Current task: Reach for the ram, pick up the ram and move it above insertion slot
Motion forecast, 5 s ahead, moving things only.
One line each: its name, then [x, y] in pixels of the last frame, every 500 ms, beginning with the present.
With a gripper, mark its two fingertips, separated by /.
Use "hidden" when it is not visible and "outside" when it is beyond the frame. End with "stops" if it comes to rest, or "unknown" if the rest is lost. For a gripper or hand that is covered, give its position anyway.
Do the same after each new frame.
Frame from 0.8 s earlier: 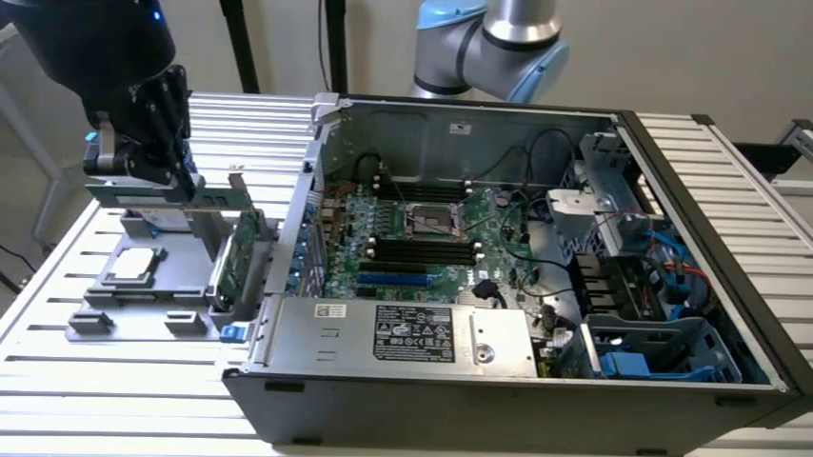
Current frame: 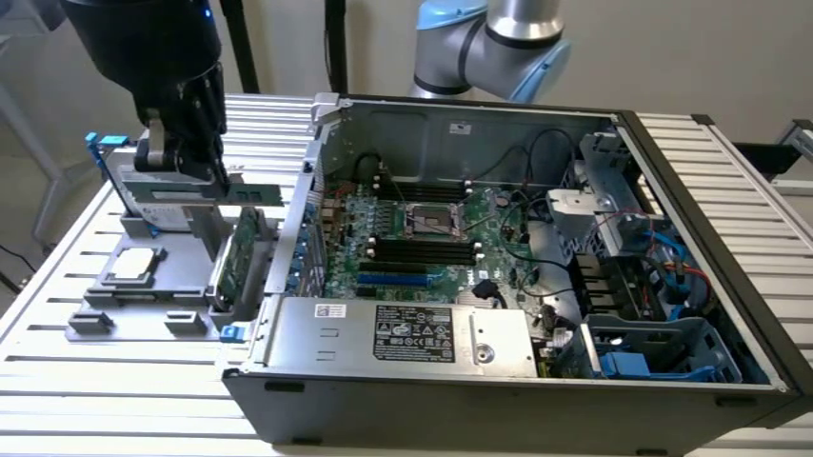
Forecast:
green RAM stick: [203, 194] [224, 192] [245, 189] [268, 186] [287, 182] [304, 178] [316, 173] [331, 165] [342, 160] [356, 154] [372, 148]
gripper: [240, 189]/[240, 192] [263, 187]/[262, 190] [284, 185]/[283, 187] [304, 182]/[304, 185] [323, 179]/[323, 182] [339, 175]/[339, 178] [352, 170]/[353, 172] [364, 163]/[364, 165] [375, 156]/[376, 159] [387, 150]/[387, 152] [400, 144]/[400, 147]

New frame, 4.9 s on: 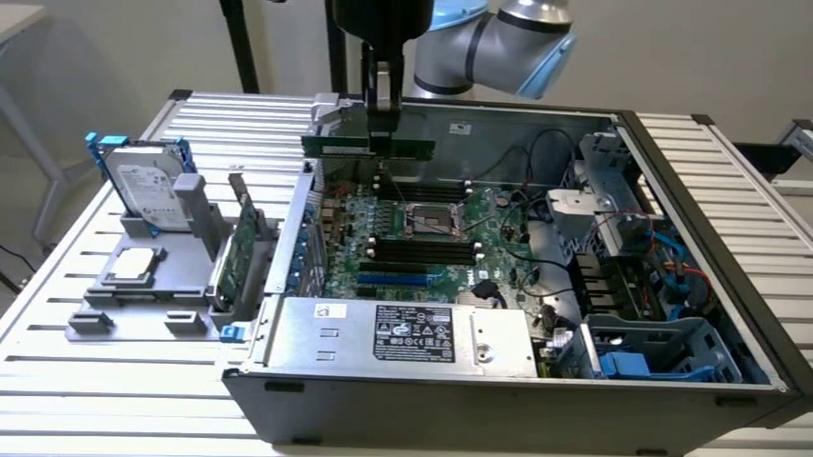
green RAM stick: [368, 149] [384, 144] [398, 141] [408, 140] [418, 140] [426, 140] stops
gripper: [397, 145]/[398, 148] [411, 140]/[412, 143] [428, 137]/[428, 139] [444, 136]/[444, 138] [450, 136]/[451, 138] stops

